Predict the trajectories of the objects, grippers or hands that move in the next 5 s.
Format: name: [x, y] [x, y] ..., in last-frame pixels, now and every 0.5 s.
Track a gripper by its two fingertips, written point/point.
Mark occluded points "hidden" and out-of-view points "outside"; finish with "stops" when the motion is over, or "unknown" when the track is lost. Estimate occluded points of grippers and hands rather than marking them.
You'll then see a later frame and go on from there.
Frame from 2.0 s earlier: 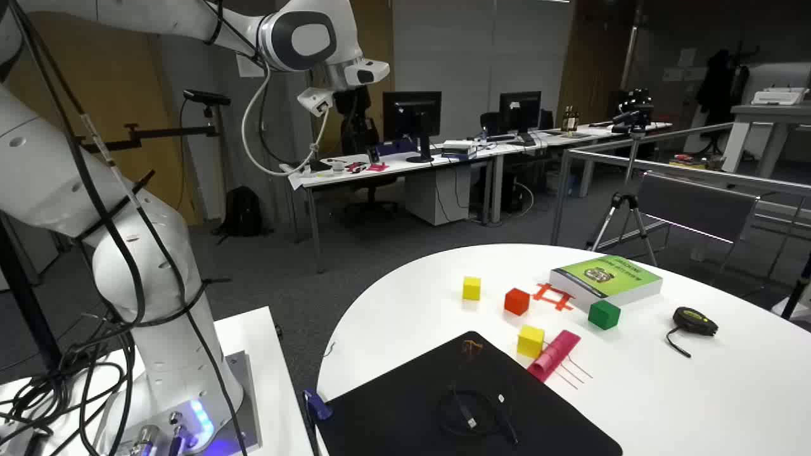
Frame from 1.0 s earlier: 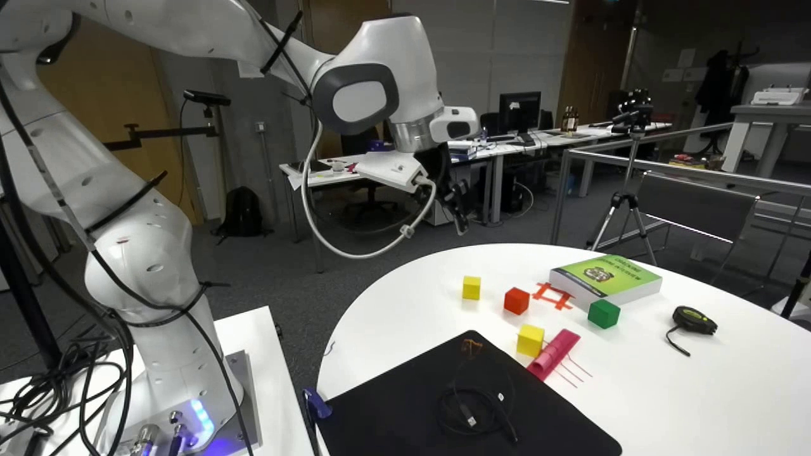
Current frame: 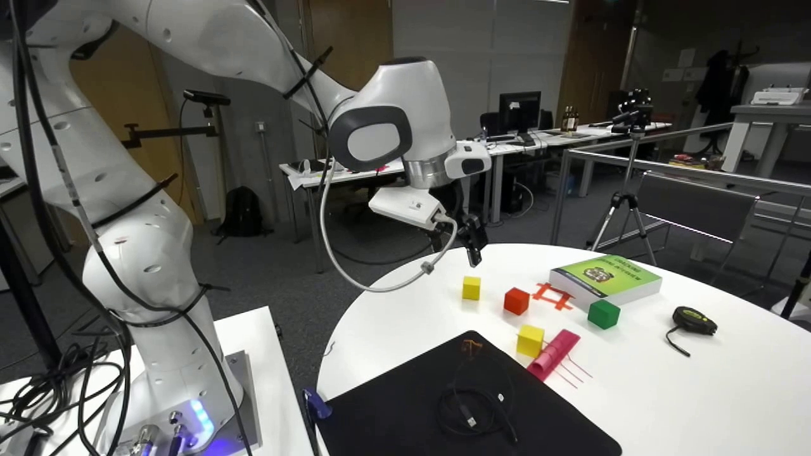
black USB cable: [475, 413] [475, 413] [475, 413] [475, 413] [475, 413] [475, 413] [475, 413] [475, 413] [479, 417] [492, 396] [504, 353]
gripper: [476, 265]/[440, 252] [491, 325]/[448, 313] [496, 343]/[451, 333] [499, 337]/[453, 337] [479, 347]/[435, 356] [478, 375]/[432, 377] [484, 394]/[439, 393] [482, 403]/[451, 402] [472, 408]/[468, 408] [485, 395]/[483, 395] [482, 330]/[480, 330]

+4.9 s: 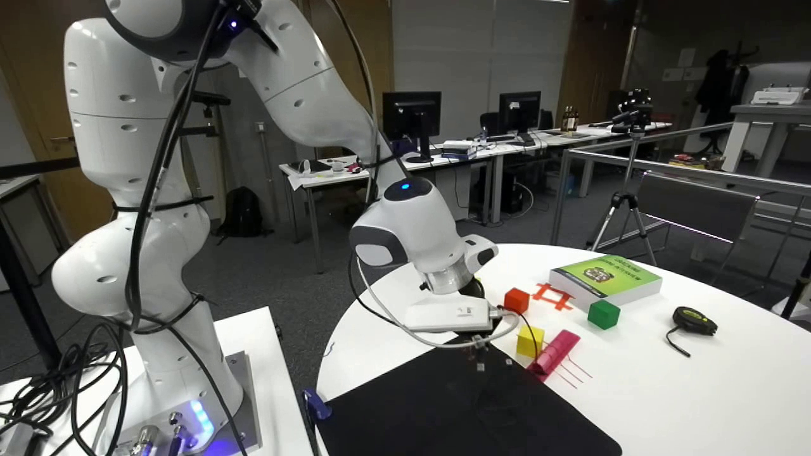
black USB cable: [502, 362] [510, 329] [504, 343] [493, 350] [471, 333] [460, 325] [451, 316] [452, 305] stops
gripper: [486, 348]/[484, 348] [478, 307]/[477, 306] [472, 317]/[471, 316] [456, 313]/[456, 312] [426, 296]/[426, 294] [405, 291]/[404, 289] [402, 299]/[394, 285] [423, 307]/[408, 287] [444, 323]/[424, 301] stops

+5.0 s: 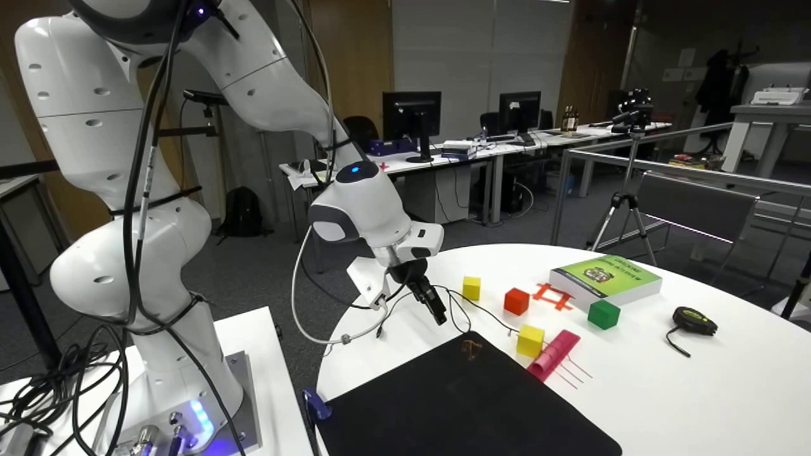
gripper: [443, 321]/[422, 300] [443, 321]/[422, 300] [443, 321]/[422, 300] [443, 321]/[422, 300] [443, 320]/[421, 299] [463, 283]/[431, 279] [498, 258]/[462, 263] [497, 261]/[461, 265] [491, 276]/[454, 285] [486, 286]/[453, 300] [482, 289]/[453, 305]

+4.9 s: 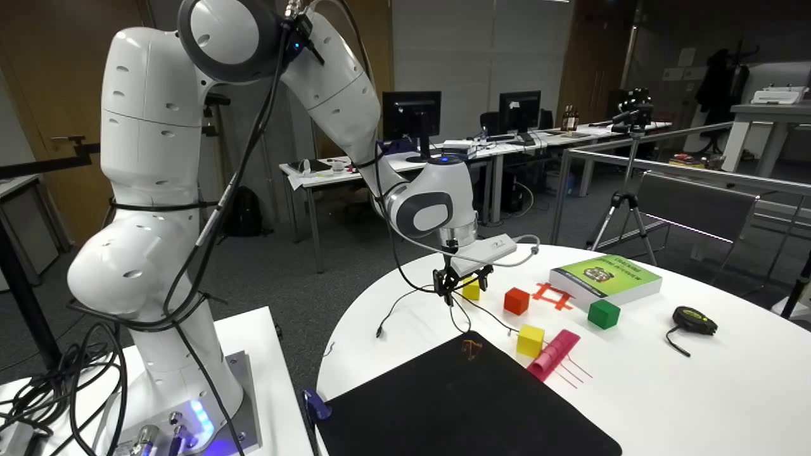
black USB cable: [451, 308] [451, 308] [455, 305] [460, 302] [472, 289] [510, 314] [530, 351] [526, 358] [523, 359] [522, 373] [534, 387]
gripper: [482, 289]/[452, 305] [487, 285]/[461, 300] [484, 294]/[474, 300] [488, 290]/[487, 291] [497, 267]/[496, 268] [521, 265]/[520, 265] [546, 336]/[544, 336] [530, 330]/[529, 331] [525, 331]/[524, 332] [537, 359]/[535, 360] [552, 365]/[551, 366]

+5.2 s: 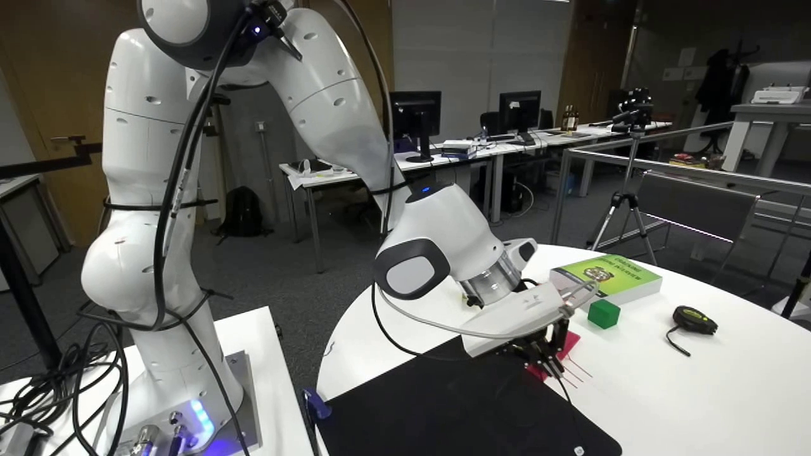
black USB cable: [539, 393] [552, 407] [558, 405] [558, 403] [558, 403] [558, 403] [558, 403] [558, 403] [558, 403] [558, 403] [565, 405]
gripper: [559, 374]/[557, 374] [575, 397]/[571, 398] [587, 387]/[551, 400] [572, 370]/[522, 380] [552, 375]/[505, 368] [554, 397]/[512, 376] [540, 406]/[508, 382] [538, 400]/[508, 377] [544, 403]/[519, 384] [534, 397]/[530, 394] [548, 401]/[547, 400]

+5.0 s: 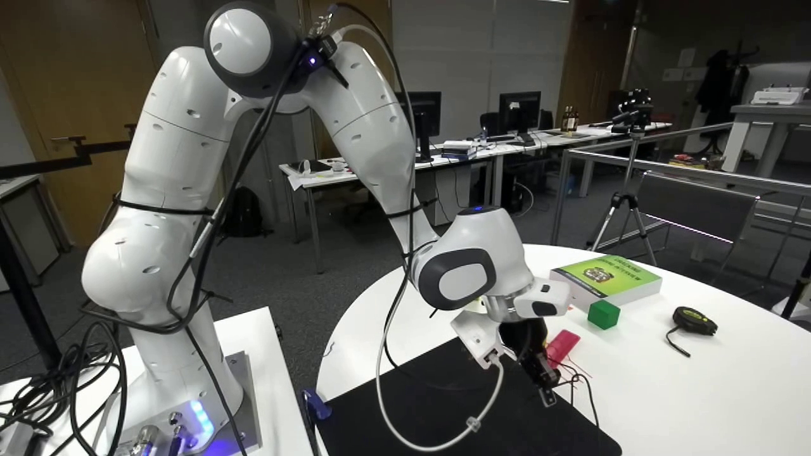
black USB cable: [565, 405] [610, 404] [627, 381] [621, 344] [610, 336] [603, 318] [610, 285] [596, 253] [572, 255] [562, 265] [592, 282]
gripper: [548, 401]/[547, 400] [601, 409]/[599, 408] [620, 377]/[617, 377] [618, 325]/[615, 326] [600, 253]/[598, 254] [584, 228]/[582, 229] [614, 177]/[612, 178] [613, 120]/[611, 122] [592, 140]/[591, 141] [592, 149]/[591, 151] [624, 170]/[623, 171]

